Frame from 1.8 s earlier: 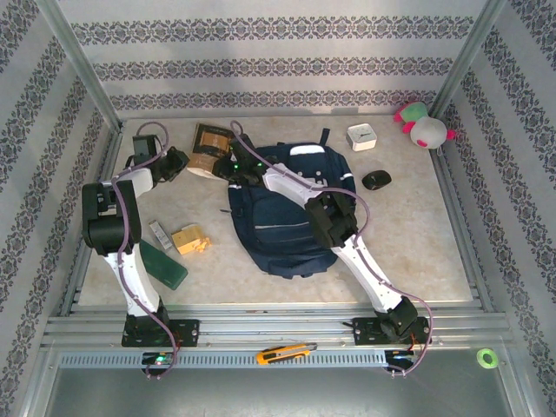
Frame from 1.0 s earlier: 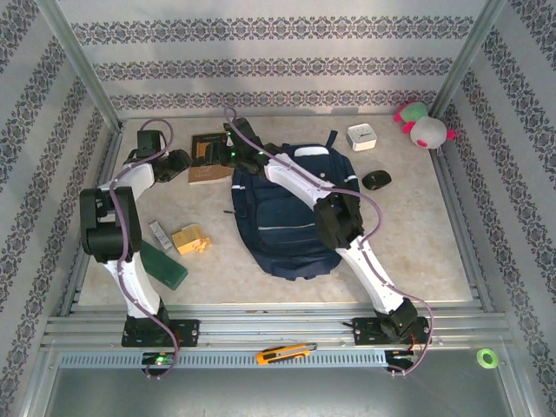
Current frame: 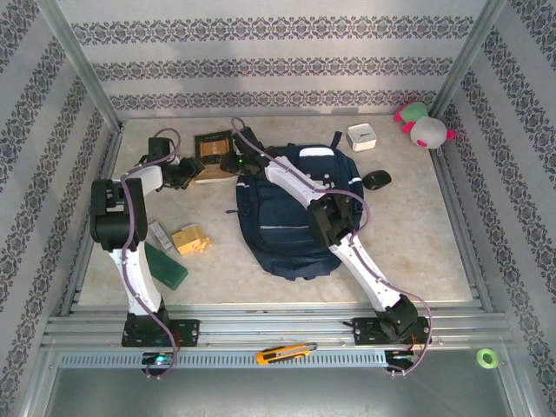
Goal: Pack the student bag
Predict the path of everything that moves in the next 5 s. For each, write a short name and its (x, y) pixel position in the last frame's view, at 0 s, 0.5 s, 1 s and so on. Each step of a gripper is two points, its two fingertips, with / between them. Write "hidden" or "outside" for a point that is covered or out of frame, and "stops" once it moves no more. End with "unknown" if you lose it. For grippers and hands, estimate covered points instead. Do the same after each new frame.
brown and black book: (215, 156) (220, 153) (224, 151) (220, 142) (221, 130) (240, 133) (247, 137) (272, 151) (287, 205) (273, 235) (275, 241)
robot's left gripper: (195, 178)/(203, 170) (199, 159)/(205, 152) (217, 161)/(222, 155) (214, 156)/(216, 155) (204, 148)/(206, 147) (220, 163)/(221, 164) (224, 165)/(225, 165) (222, 174)/(228, 179) (213, 196)/(228, 221) (235, 220)/(240, 252) (253, 234)/(254, 242)
robot's right gripper: (225, 167)/(235, 169) (227, 167)/(235, 169) (228, 167)/(236, 169) (228, 166)/(240, 170) (243, 147)/(262, 148) (260, 170)/(274, 167) (251, 168)/(256, 164) (264, 173)/(265, 172) (301, 222)/(303, 220) (301, 252)/(302, 249) (296, 251)/(296, 248)

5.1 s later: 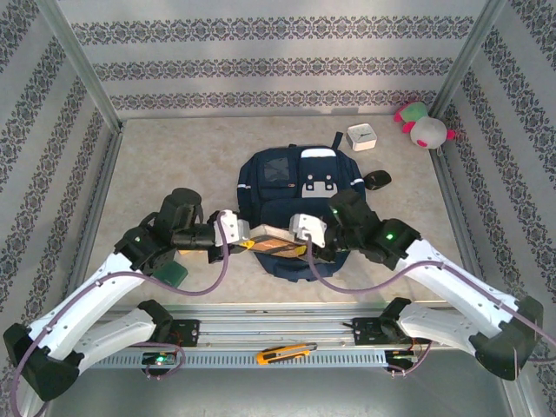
brown and black book: (276, 242) (304, 220) (311, 221) (353, 189) (364, 186) (363, 190) (358, 190) (364, 202) (334, 201) (295, 195) (280, 191)
navy blue backpack: (301, 210) (301, 210) (301, 210) (301, 210) (300, 210) (295, 209) (273, 204) (274, 198) stops
robot's left gripper: (253, 238)/(253, 240) (264, 220)/(265, 224) (276, 215)/(276, 224) (272, 195)/(283, 224) (294, 216)/(298, 247) (301, 228)/(302, 236) (279, 219)/(279, 220) (279, 172)/(279, 172) (277, 163)/(277, 163) (281, 165)/(281, 166) (282, 166)/(282, 166)
robot's right gripper: (296, 249)/(298, 238) (328, 236)/(345, 214) (325, 232)/(326, 229) (365, 198)/(368, 197) (372, 202)/(375, 203) (369, 203)/(372, 204) (360, 199)/(362, 200) (383, 206)/(385, 209) (320, 225)/(322, 227) (296, 204)/(297, 207) (279, 184)/(280, 187)

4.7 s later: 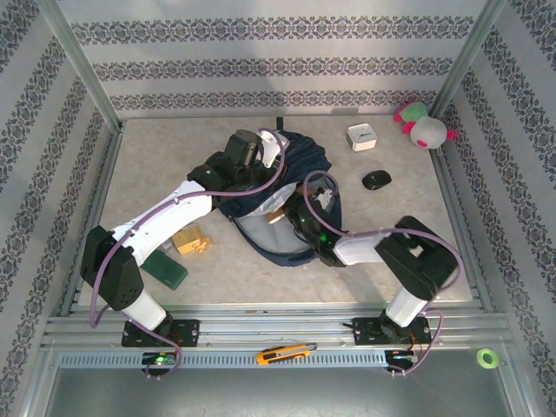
navy blue backpack: (278, 196) (277, 196) (276, 196) (277, 196) (277, 196) (278, 194) (280, 182) (281, 181) (278, 182) (275, 184) (275, 187)
robot's left gripper: (282, 166)/(282, 166) (281, 165)/(282, 166) (275, 161)/(276, 162) (278, 173)/(279, 173) (248, 174)/(263, 179) (217, 191)/(234, 192) (220, 211)/(234, 212) (234, 217)/(245, 219) (253, 215)/(254, 215) (263, 223)/(263, 223) (284, 235)/(288, 245)
robot's right gripper: (287, 194)/(288, 197) (278, 181)/(281, 188) (288, 191)/(294, 204) (313, 195)/(321, 206) (300, 207)/(320, 201) (278, 259)/(282, 242) (300, 220)/(300, 220) (311, 209)/(311, 209) (311, 210)/(311, 210) (305, 211)/(305, 211) (291, 222)/(291, 222)

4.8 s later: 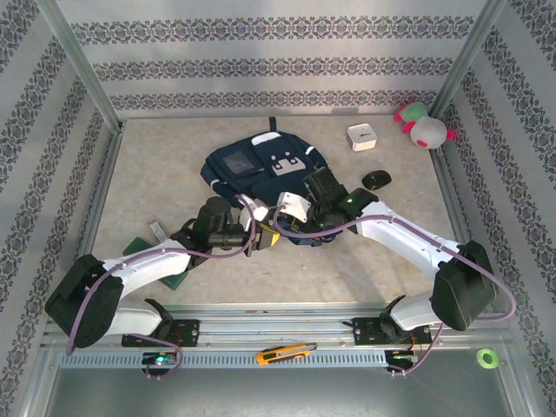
navy blue backpack: (274, 185) (276, 189) (279, 192) (282, 196) (286, 199) (287, 198) (288, 197) (283, 201) (279, 205) (278, 206) (273, 206)
robot's left gripper: (279, 236)/(279, 236) (264, 222)/(272, 248) (263, 221)/(265, 247) (271, 237)/(271, 237) (274, 239)/(274, 239) (278, 237)/(278, 237) (278, 235)/(278, 236) (272, 236)/(272, 237) (285, 236)/(287, 261) (294, 259)/(294, 263) (273, 253)/(273, 254)
robot's right gripper: (294, 224)/(294, 224) (303, 229)/(303, 229) (308, 237)/(308, 237) (307, 241)/(317, 226) (294, 236)/(312, 236) (287, 241)/(300, 245) (302, 234)/(303, 234) (323, 237)/(323, 237) (315, 261)/(315, 261) (316, 261)/(316, 261) (324, 252)/(324, 252)

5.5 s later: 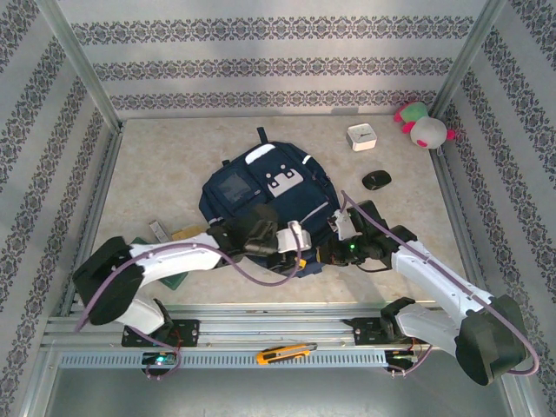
navy blue backpack: (272, 207) (266, 207) (261, 208) (259, 209) (258, 211) (257, 213) (258, 213) (260, 216) (261, 219) (266, 214) (270, 215)
robot's left gripper: (300, 240)/(303, 261) (291, 249)/(291, 249) (268, 240)/(270, 260) (296, 247)/(296, 247) (269, 250)/(269, 250) (267, 253)/(267, 253) (264, 248)/(264, 248) (262, 242)/(263, 244) (247, 199)/(269, 219) (227, 223)/(249, 225) (238, 219)/(262, 223)
robot's right gripper: (318, 258)/(318, 258) (320, 255)/(320, 255) (309, 257)/(309, 257) (312, 251)/(312, 251) (327, 228)/(327, 228) (326, 215)/(326, 215) (328, 204)/(328, 204) (330, 201)/(333, 204) (326, 213)/(340, 219) (303, 243)/(316, 248) (308, 246)/(322, 251)

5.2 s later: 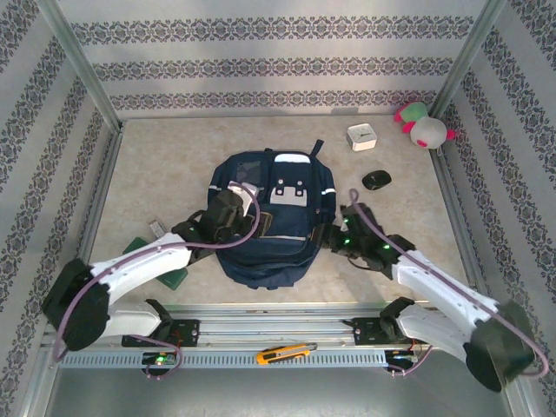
navy blue backpack: (271, 217) (271, 216) (270, 211) (267, 215) (267, 218) (267, 219) (267, 216) (268, 213) (267, 210) stops
robot's left gripper: (241, 204)/(266, 216) (279, 225)/(284, 255) (288, 239)/(288, 240) (274, 217)/(274, 217) (275, 222)/(275, 222) (276, 222)/(277, 222) (277, 222)/(277, 222) (276, 216)/(276, 217) (278, 203)/(278, 204) (281, 203)/(282, 203) (283, 205)/(284, 205)
robot's right gripper: (315, 235)/(331, 241) (333, 221)/(348, 223) (332, 226)/(348, 226) (325, 212)/(336, 198) (321, 207)/(324, 193) (317, 214)/(317, 207) (315, 213)/(315, 209) (317, 210)/(317, 210) (302, 222)/(302, 222) (297, 228)/(297, 228) (282, 234)/(282, 234)

